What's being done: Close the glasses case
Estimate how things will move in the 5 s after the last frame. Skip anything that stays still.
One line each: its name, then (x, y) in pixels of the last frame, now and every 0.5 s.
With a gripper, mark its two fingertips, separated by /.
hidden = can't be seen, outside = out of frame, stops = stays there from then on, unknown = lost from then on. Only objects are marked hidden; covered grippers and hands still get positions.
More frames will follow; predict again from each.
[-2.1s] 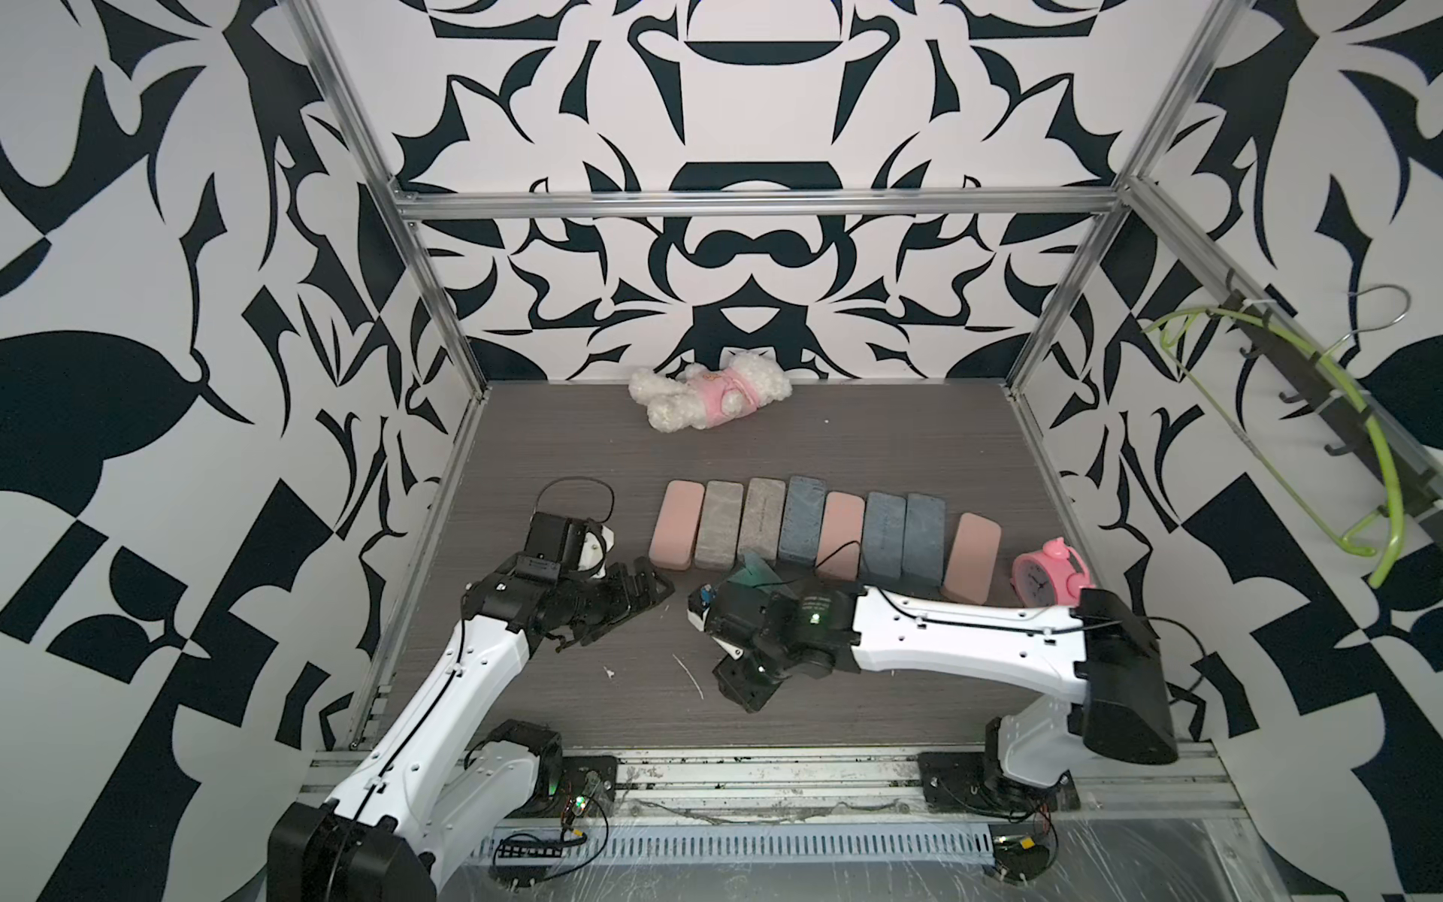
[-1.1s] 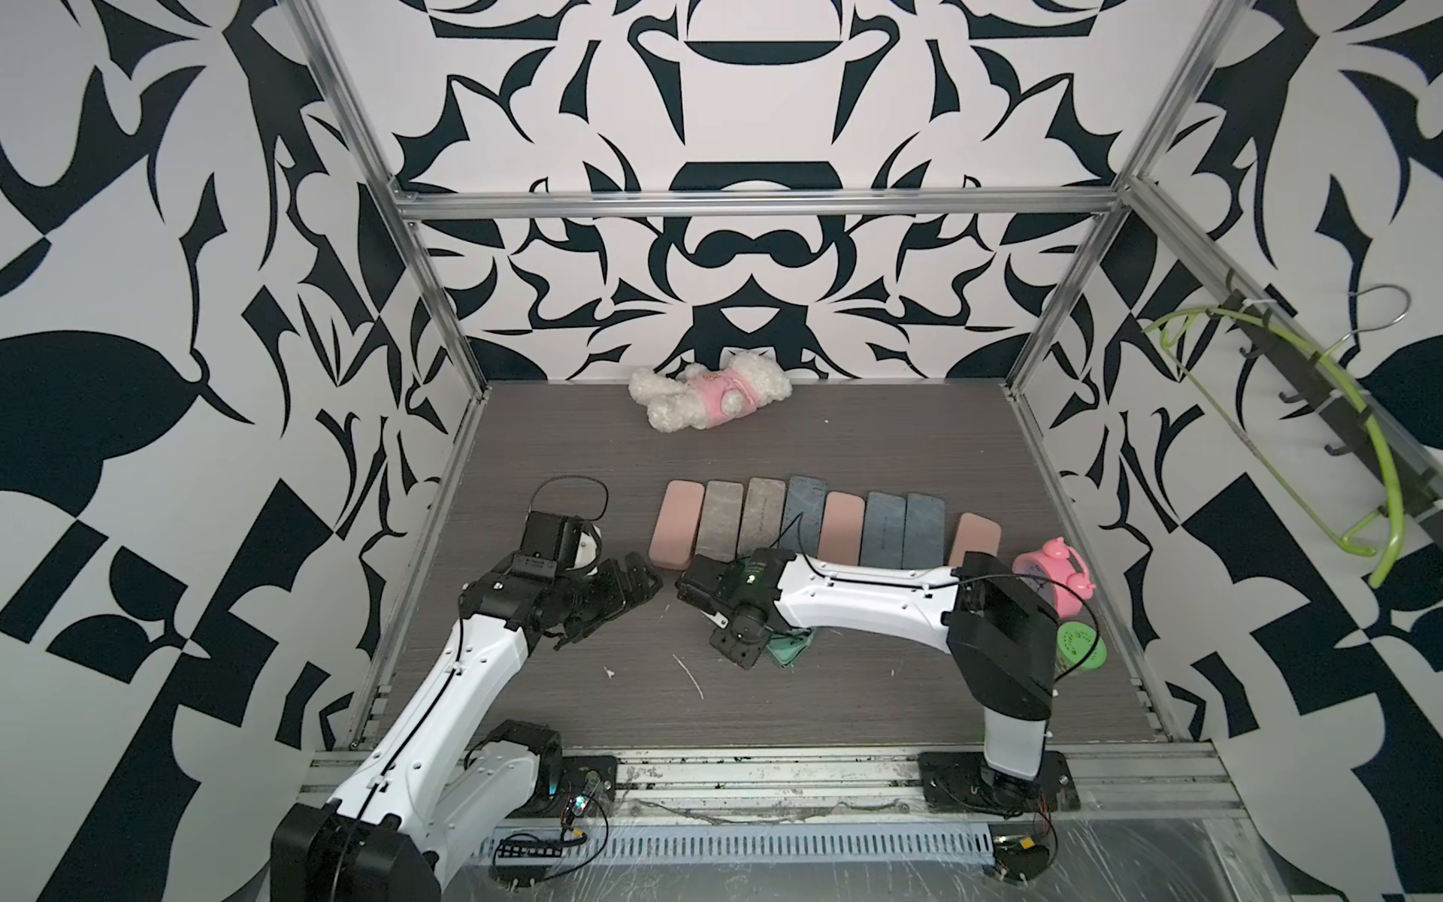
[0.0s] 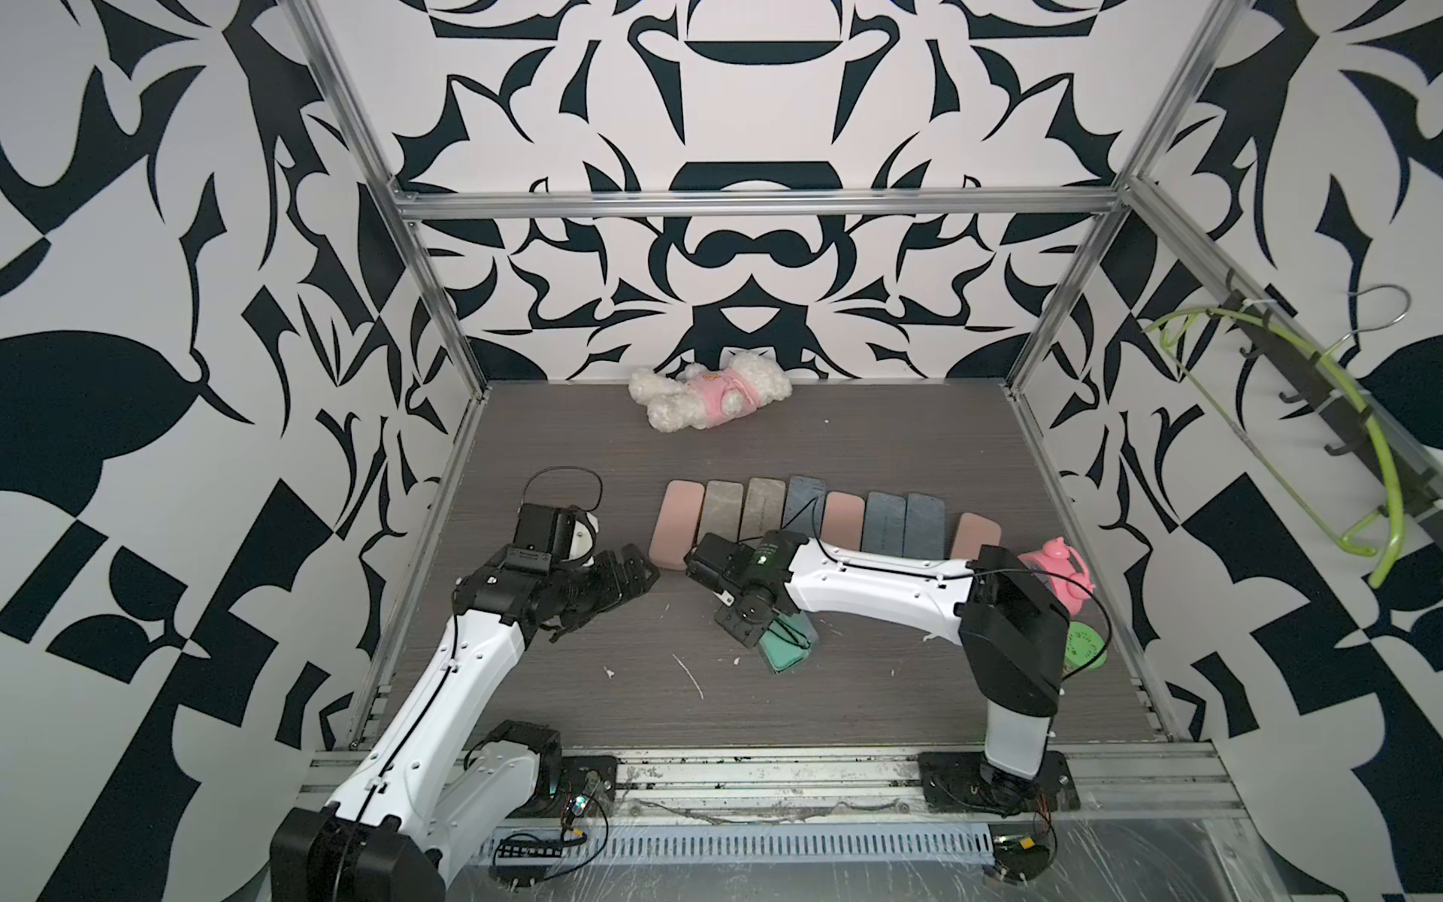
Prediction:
left gripper: (656, 575)/(638, 548) (658, 573)/(638, 546) (658, 573)/(638, 546) (667, 575)/(645, 548) (721, 607)/(710, 593) (742, 604)/(733, 591) (758, 598)/(751, 589) (751, 607)/(744, 598) (753, 605)/(747, 596) (748, 607)/(742, 597) (743, 625)/(736, 613)
right gripper: (751, 645)/(724, 620) (746, 631)/(721, 604) (749, 634)/(724, 607) (751, 625)/(728, 595) (809, 582)/(796, 555) (809, 595)/(798, 566) (812, 598)/(800, 568) (812, 600)/(800, 571) (810, 595)/(800, 572) (804, 591)/(797, 579) (797, 599)/(790, 587)

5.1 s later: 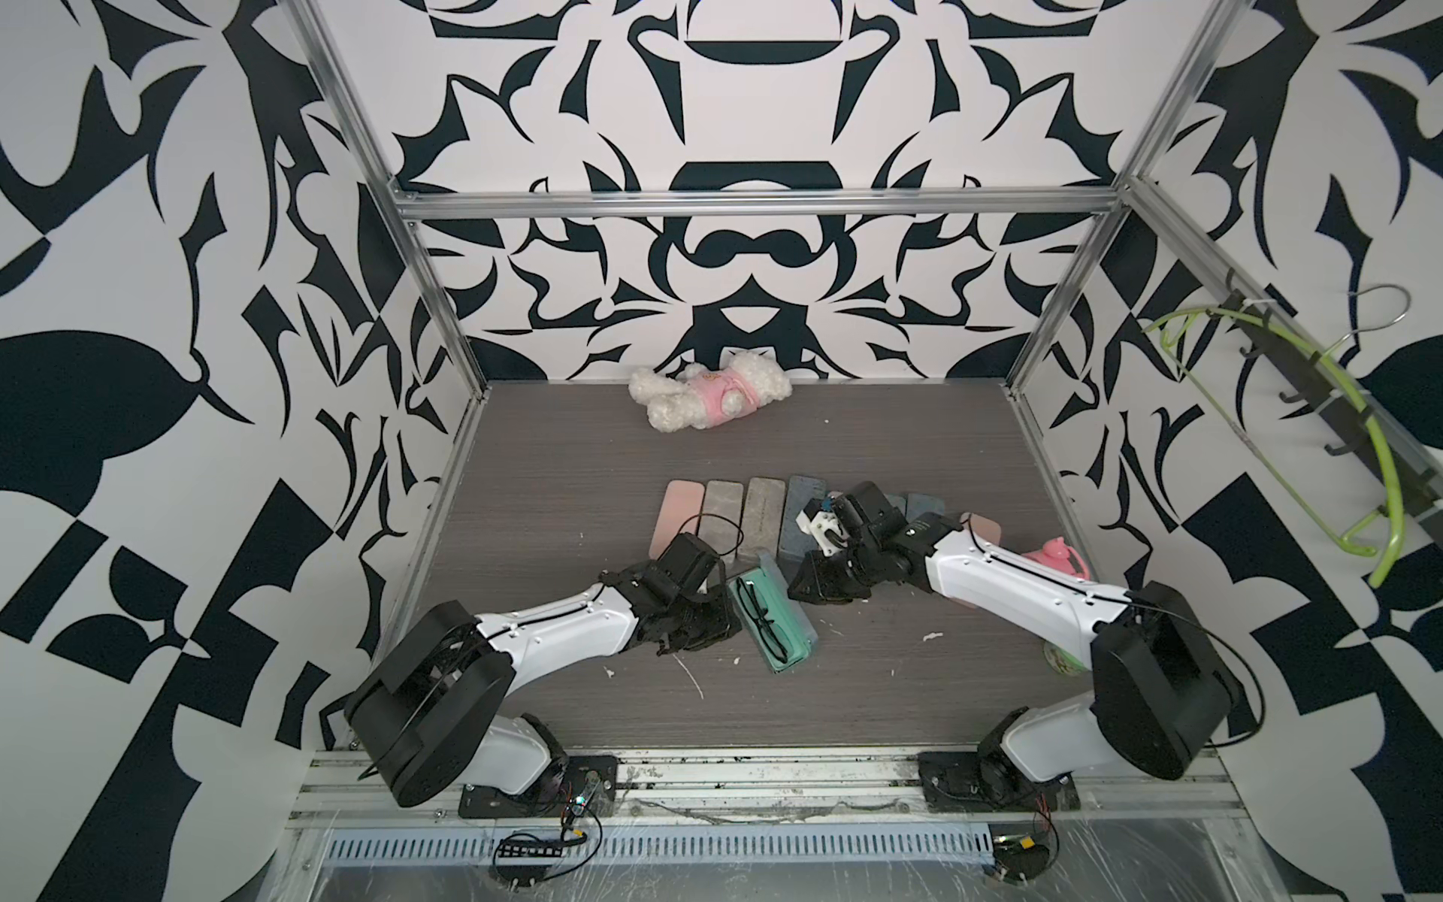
left gripper: (742, 627)/(735, 616) (742, 630)/(736, 618) (744, 631)/(737, 620) (744, 631)/(737, 620) (744, 625)/(738, 614) (748, 597)/(743, 583) (764, 598)/(769, 564) (775, 619)/(772, 587) (736, 627)/(794, 610) (728, 629)/(792, 622) (712, 618)/(773, 620)
right gripper: (796, 600)/(789, 589) (793, 603)/(787, 592) (785, 606)/(781, 597) (776, 614)/(769, 605) (776, 620)/(769, 611) (781, 619)/(773, 608) (820, 597)/(806, 575) (859, 594)/(846, 574) stops

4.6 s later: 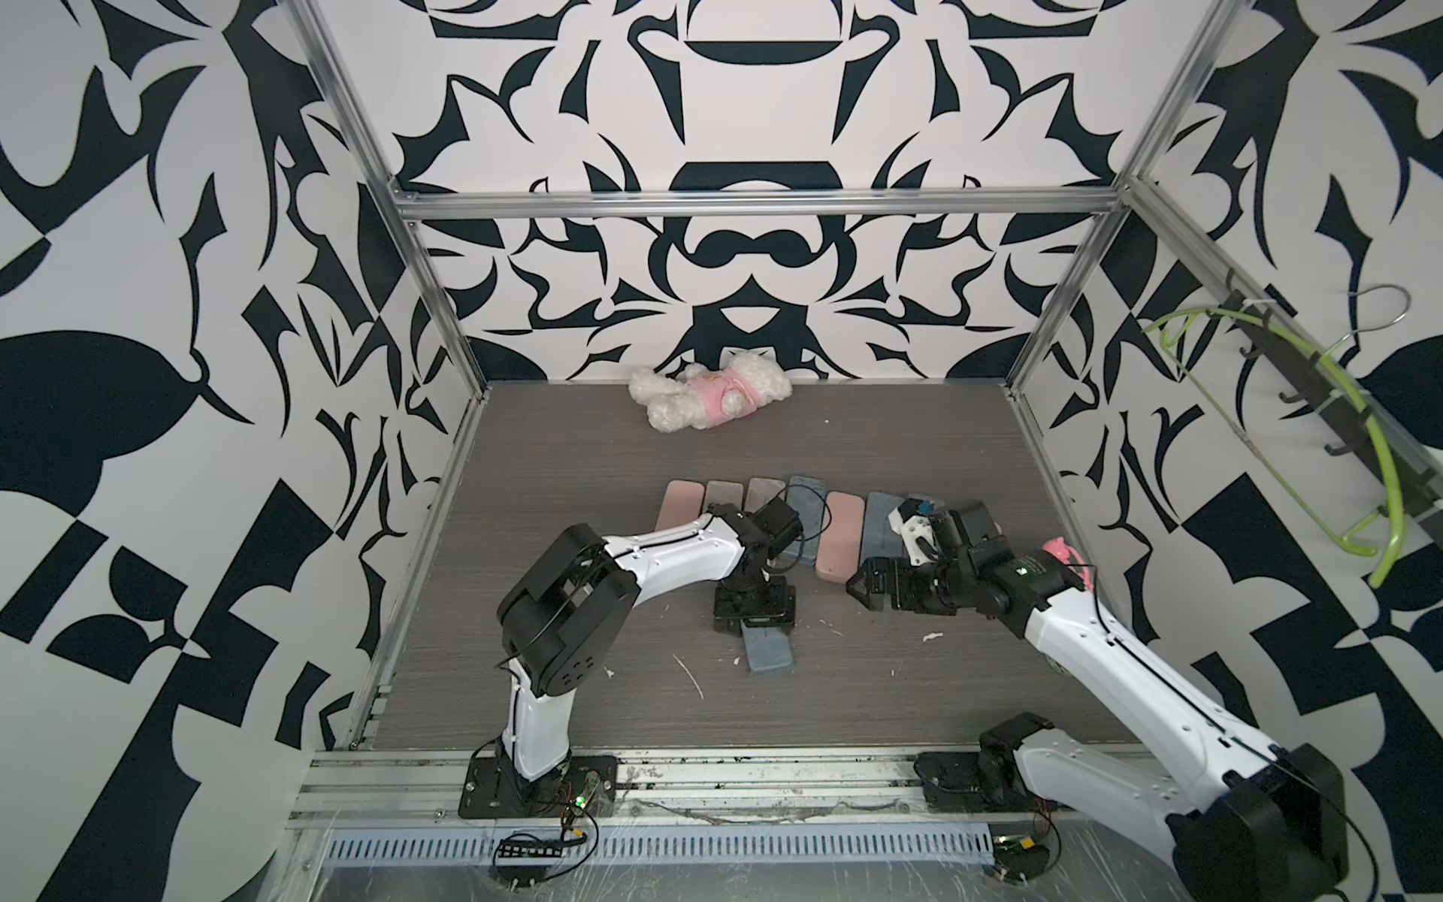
gray glasses case with teal lining: (762, 620) (740, 611) (681, 573) (631, 523) stops
left gripper: (728, 629)/(789, 625) (706, 613)/(767, 618) (649, 582)/(706, 580) (602, 528)/(656, 525) (602, 520)/(654, 519) (629, 512)/(660, 500) (663, 500)/(665, 471) (657, 485)/(658, 452) (649, 481)/(653, 444) stops
right gripper: (861, 604)/(848, 582) (861, 602)/(848, 580) (859, 595)/(845, 573) (859, 595)/(845, 573) (878, 581)/(866, 560) (917, 567)/(905, 548) (958, 556)/(947, 539) (966, 547)/(956, 531) (965, 533)/(956, 517) (950, 518)/(941, 502) (961, 524)/(954, 508)

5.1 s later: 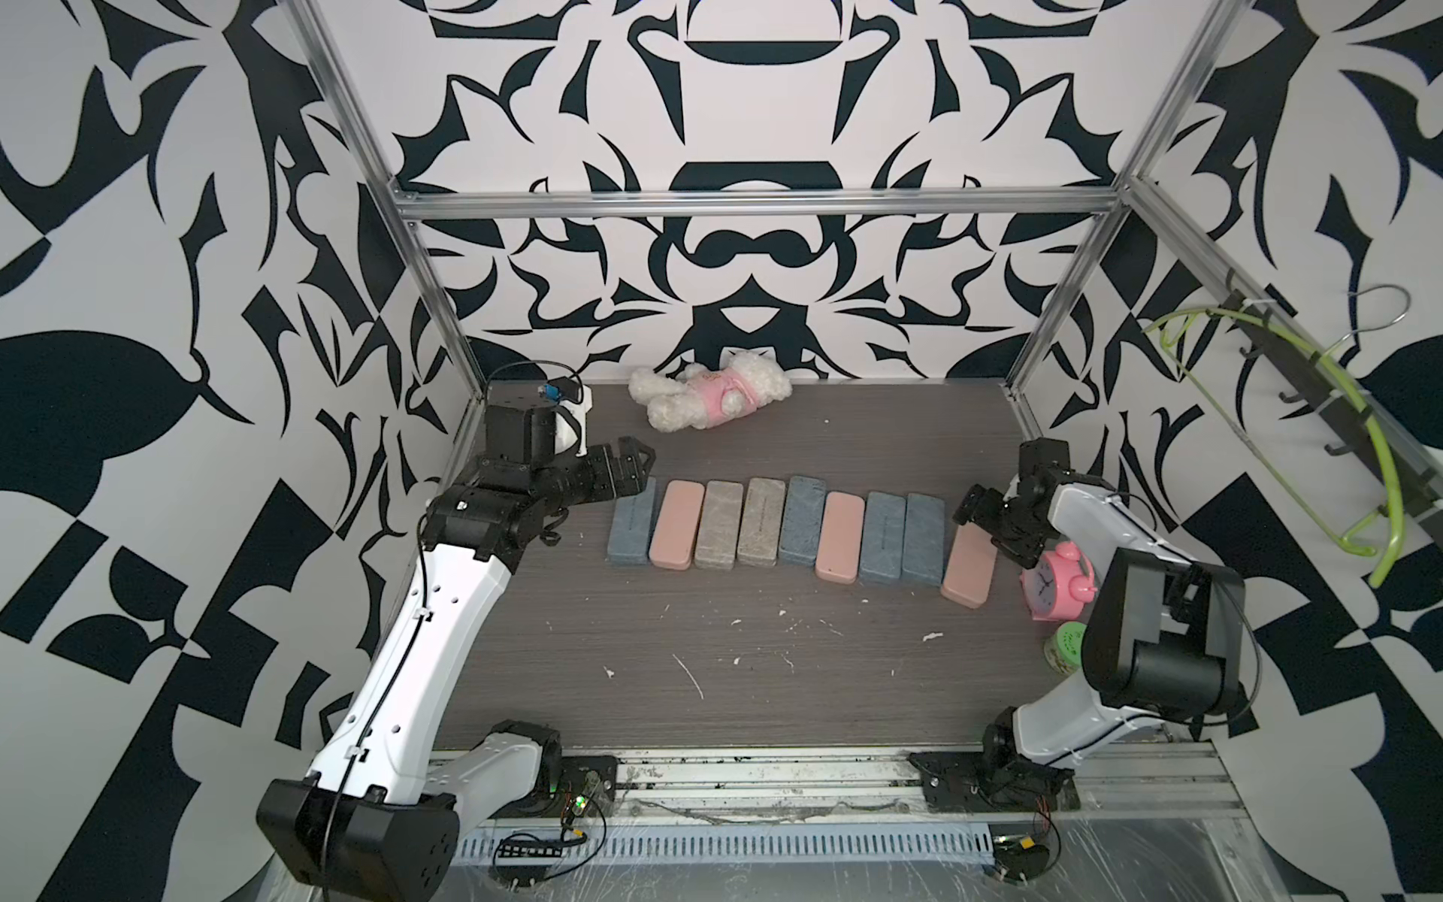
left gripper: (645, 485)/(649, 446) (645, 487)/(649, 451) (613, 493)/(608, 458) (581, 499)/(566, 465) (570, 518)/(552, 483) (593, 557)/(580, 519) (597, 552)/(586, 511) (600, 548)/(591, 505) (600, 548)/(591, 505) (602, 550)/(595, 507) (612, 556)/(611, 513)
right gripper: (965, 525)/(958, 510) (960, 532)/(954, 514) (954, 528)/(946, 505) (947, 524)/(938, 495) (938, 535)/(928, 503) (927, 571)/(915, 537) (924, 567)/(913, 530) (922, 564)/(911, 525) (922, 564)/(911, 525) (918, 566)/(906, 527) (900, 570)/(888, 530)

